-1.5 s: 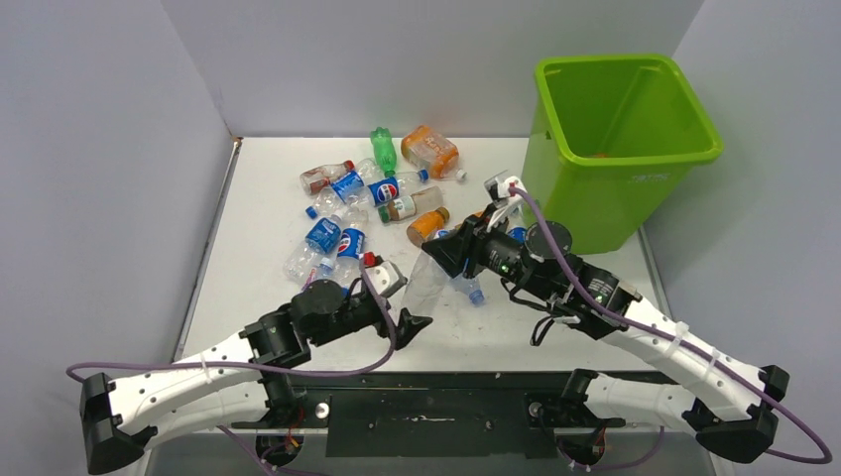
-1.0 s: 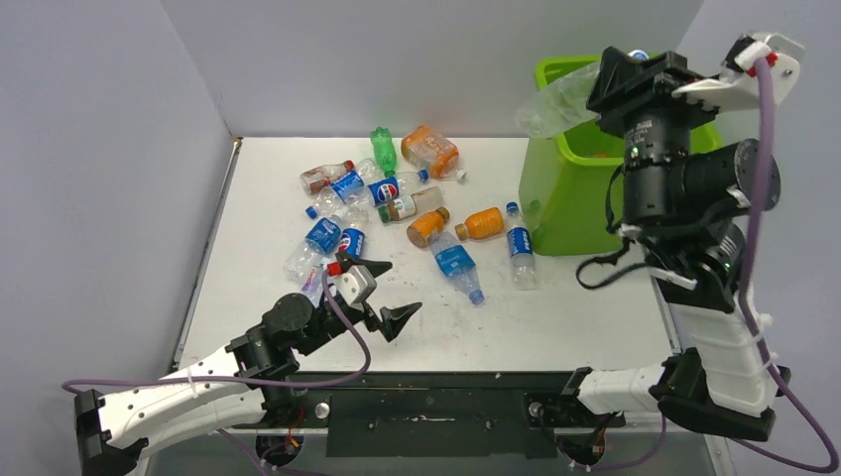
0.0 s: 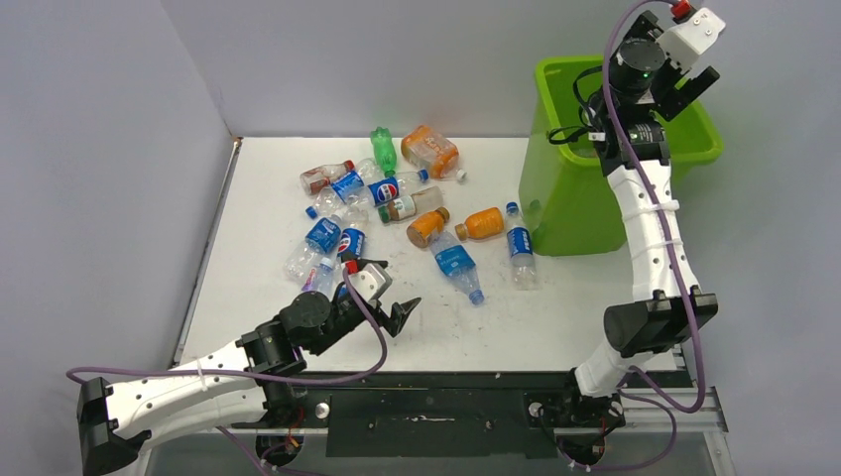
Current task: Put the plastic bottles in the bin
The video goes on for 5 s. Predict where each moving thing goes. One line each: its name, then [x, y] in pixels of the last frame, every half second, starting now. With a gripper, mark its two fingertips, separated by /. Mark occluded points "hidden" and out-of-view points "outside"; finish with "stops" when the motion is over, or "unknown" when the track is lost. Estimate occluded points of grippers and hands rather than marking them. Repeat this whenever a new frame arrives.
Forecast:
crumpled bottle with light blue label: [456, 266] [456, 266] [456, 266] [456, 266] [452, 264] [448, 261] [442, 285] [440, 297] [439, 300] stops
robot's left gripper: [388, 263]/[420, 297] [384, 261]/[417, 294] [378, 256]/[412, 289] [381, 257]/[414, 291] [385, 260]/[417, 295] [385, 260]/[417, 296] [391, 269]/[412, 313] [413, 280]/[411, 319] [425, 283]/[420, 308] [425, 290]/[423, 302] [410, 294]/[414, 308]
robot's right gripper: [651, 47]/[691, 82] [526, 67]/[579, 84] [464, 279]/[501, 271] [460, 296]/[496, 285] [458, 298]/[484, 289] [463, 295]/[476, 291] [465, 324]/[476, 318] [462, 334]/[472, 327] [463, 337]/[473, 329] [454, 344]/[477, 327] [462, 294]/[485, 271]

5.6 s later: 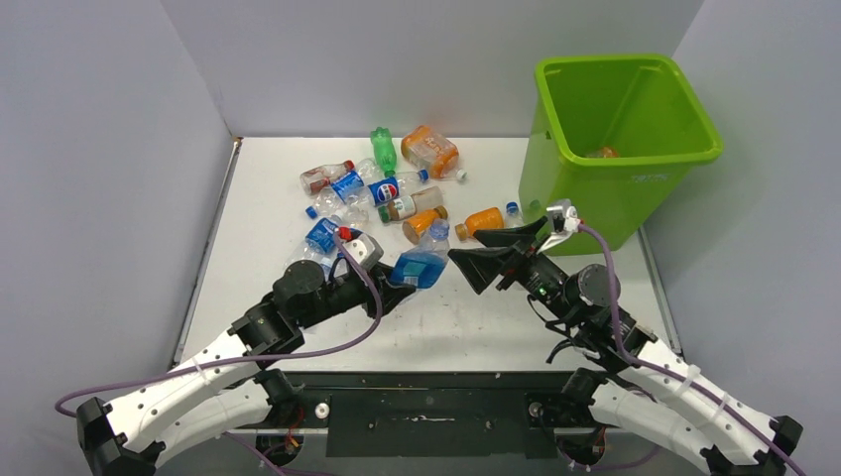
crumpled bottle with light blue label: [420, 264] [420, 268] [420, 270] [457, 216] [553, 92] [625, 61] [639, 68] hidden hidden hidden hidden
robot's left gripper: [405, 274]/[414, 285] [409, 278]/[417, 288] [407, 278]/[416, 291] [377, 256]/[404, 293] stops
robot's right gripper: [449, 250]/[473, 231] [420, 246]/[447, 227] [421, 238]/[430, 231] [463, 179]/[477, 171] [569, 47]/[590, 53] [672, 16]/[685, 32] [696, 26]/[706, 43] [628, 38]/[658, 75] [498, 83]/[541, 97] [485, 249]/[525, 251] [508, 253]/[546, 261]

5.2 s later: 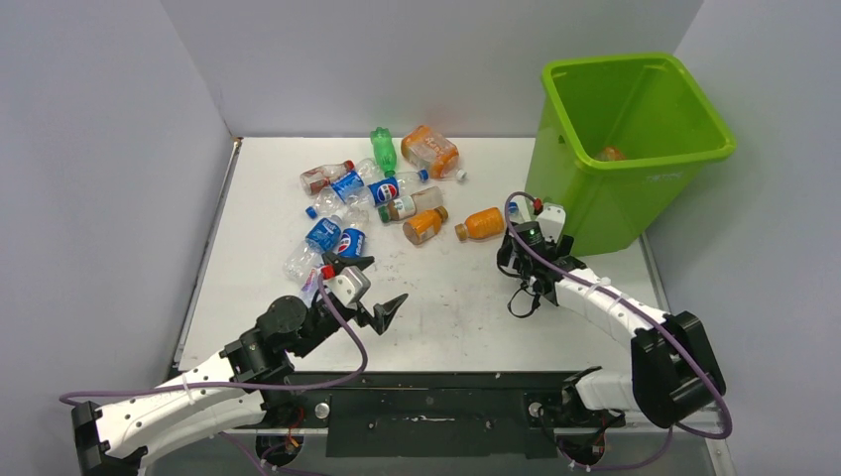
slim water bottle with blue label and cap: [520, 246] [520, 246] [518, 241] [474, 241] [447, 266] [423, 278] [402, 264] [410, 306] [407, 308] [410, 309] [501, 176]
robot's left gripper: [375, 258]/[407, 293] [374, 258]/[407, 294] [372, 258]/[405, 293] [374, 245]/[402, 274] [428, 256]/[445, 290] [447, 268]/[454, 287] [424, 247]/[433, 264] [427, 298]/[432, 315] [426, 297]/[431, 315] [425, 298]/[431, 315] [398, 260]/[422, 304]
robot's right gripper: [511, 253]/[548, 262] [501, 263]/[537, 269] [499, 268]/[520, 271] [465, 288]/[477, 275] [443, 314]/[446, 296] [423, 333]/[426, 312] [428, 315]/[446, 281] [426, 271]/[457, 238] [417, 275]/[447, 252] [411, 268]/[422, 261] [477, 152]/[496, 148]

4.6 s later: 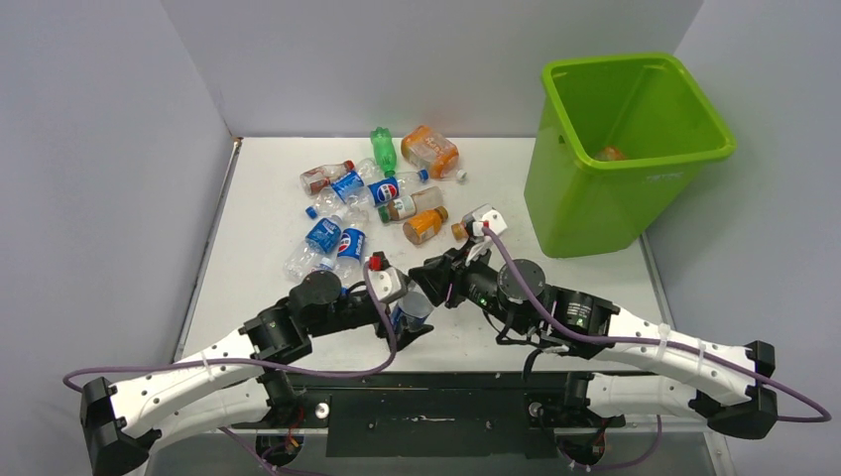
slim water bottle with blue label and cap: [411, 309] [537, 122] hidden hidden hidden hidden hidden hidden hidden hidden hidden
large Pepsi bottle with blue cap: [350, 250] [350, 250] [350, 250] [350, 250] [350, 250] [350, 250] [350, 250] [350, 250] [350, 250] [353, 250] [370, 234]
robot's left gripper: [417, 283]/[433, 326] [395, 255]/[421, 298] [370, 244]/[405, 280] [336, 232]/[380, 251] [324, 230]/[370, 245] [286, 248]/[333, 244] [323, 269]/[362, 265] [332, 241]/[371, 239] [337, 242]/[370, 243] [350, 251]/[367, 252] [372, 232]/[383, 227]
robot's right gripper: [412, 268]/[424, 261] [553, 75]/[575, 77] [630, 5]/[647, 18] [629, 62]/[667, 92] [540, 51]/[585, 75] [462, 208]/[497, 206] [437, 302]/[468, 294] [448, 305]/[478, 299] [447, 308]/[477, 302] [447, 314]/[477, 309] [432, 316]/[457, 306]

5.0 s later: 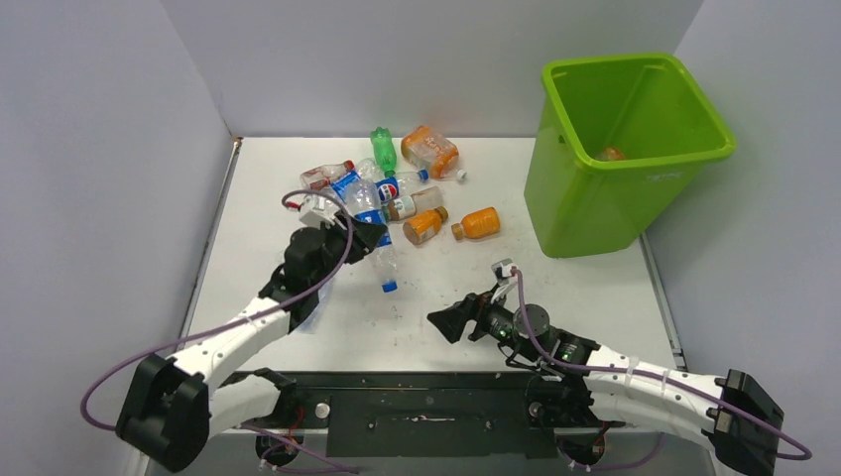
large Pepsi bottle with blue cap: [372, 233] [386, 249] [385, 243] [411, 237] [427, 258] [423, 284] [416, 292] [418, 288] [419, 279] [416, 280] [422, 261]
robot's left gripper: [375, 232]/[385, 227] [395, 244]/[399, 241] [398, 245]/[401, 242] [362, 235]/[382, 239] [360, 230]/[387, 275] [401, 259]/[396, 300] [414, 272]/[408, 296] [418, 282]/[420, 300] [421, 278]/[428, 293] [422, 284]/[427, 300] [416, 278]/[428, 314]
robot's right gripper: [429, 315]/[454, 304] [408, 302]/[430, 287] [403, 301]/[409, 296] [420, 304]/[427, 298] [452, 312]/[463, 304] [454, 330]/[465, 320] [450, 335]/[460, 324] [442, 320]/[469, 288] [457, 259]/[484, 233] [410, 252]/[441, 229] [410, 245]/[422, 235]

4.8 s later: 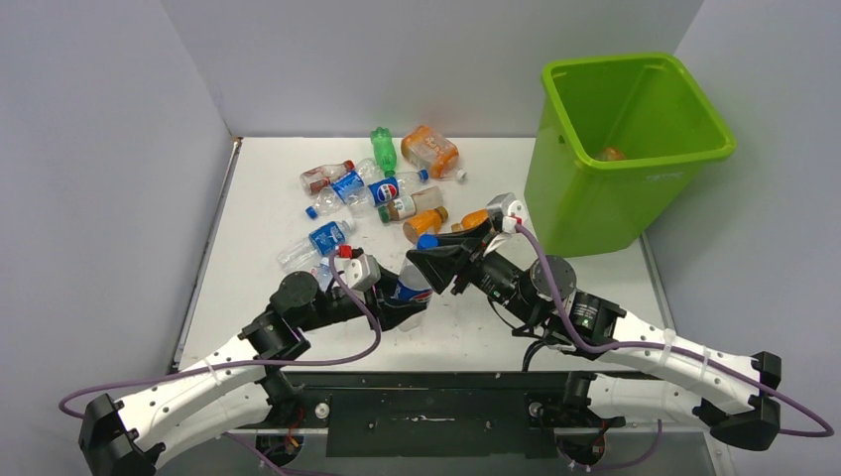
large Pepsi bottle with blue cap: [414, 281] [435, 227] [564, 120] hidden hidden hidden [677, 158] stops
robot's left gripper: [420, 287]/[426, 303] [400, 265]/[421, 308] [389, 254]/[416, 294] [391, 256]/[419, 296] [391, 258]/[419, 298] [391, 258]/[419, 296] [372, 249]/[407, 280] [331, 227]/[377, 243] [285, 272]/[323, 258] [291, 291]/[329, 279] [301, 296]/[335, 286]
robot's right gripper: [411, 248]/[424, 237] [441, 186]/[457, 176] [631, 55]/[655, 66] [644, 7]/[666, 20] [697, 40]/[715, 55] outside/[656, 29] [445, 158]/[491, 156] [452, 276]/[489, 269] [454, 292]/[488, 287] stops

